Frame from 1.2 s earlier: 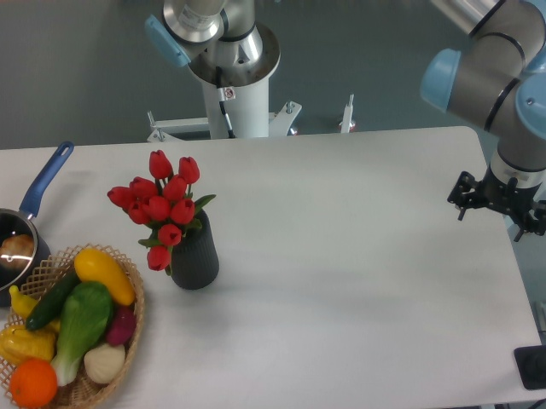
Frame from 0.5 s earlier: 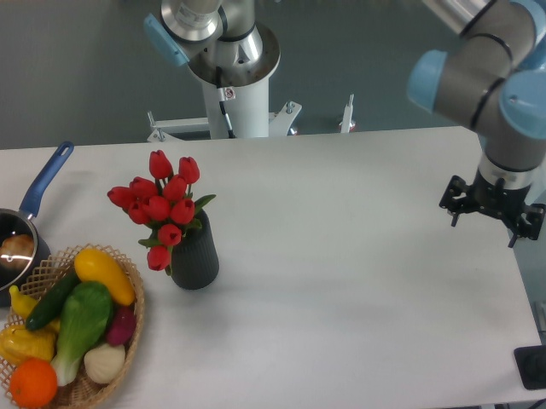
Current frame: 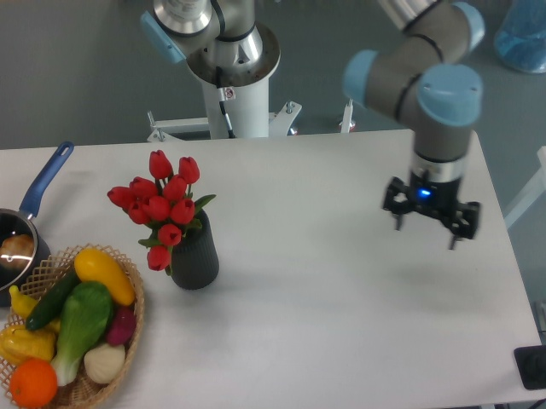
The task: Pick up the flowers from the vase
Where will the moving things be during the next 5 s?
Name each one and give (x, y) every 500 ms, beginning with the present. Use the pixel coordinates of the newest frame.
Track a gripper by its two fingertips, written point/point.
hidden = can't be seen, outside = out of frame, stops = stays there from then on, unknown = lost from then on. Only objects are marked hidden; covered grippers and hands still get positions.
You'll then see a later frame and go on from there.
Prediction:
red tulip bouquet: (165, 210) (165, 210) (165, 210) (165, 210) (156, 207) (159, 216) (163, 214) (159, 191) (209, 175) (266, 160) (330, 196)
dark ribbed cylindrical vase: (189, 245) (189, 245) (189, 245) (189, 245) (186, 245) (180, 242) stops
gripper: (459, 247)/(409, 230) (334, 238)/(292, 212) (267, 223)/(228, 193) (205, 219)/(172, 183) (181, 215)/(164, 194) (177, 203)/(177, 203) (183, 198)/(183, 198) (173, 173)/(173, 173) (178, 152)/(178, 152) (243, 138)/(243, 138) (325, 162)/(325, 162)

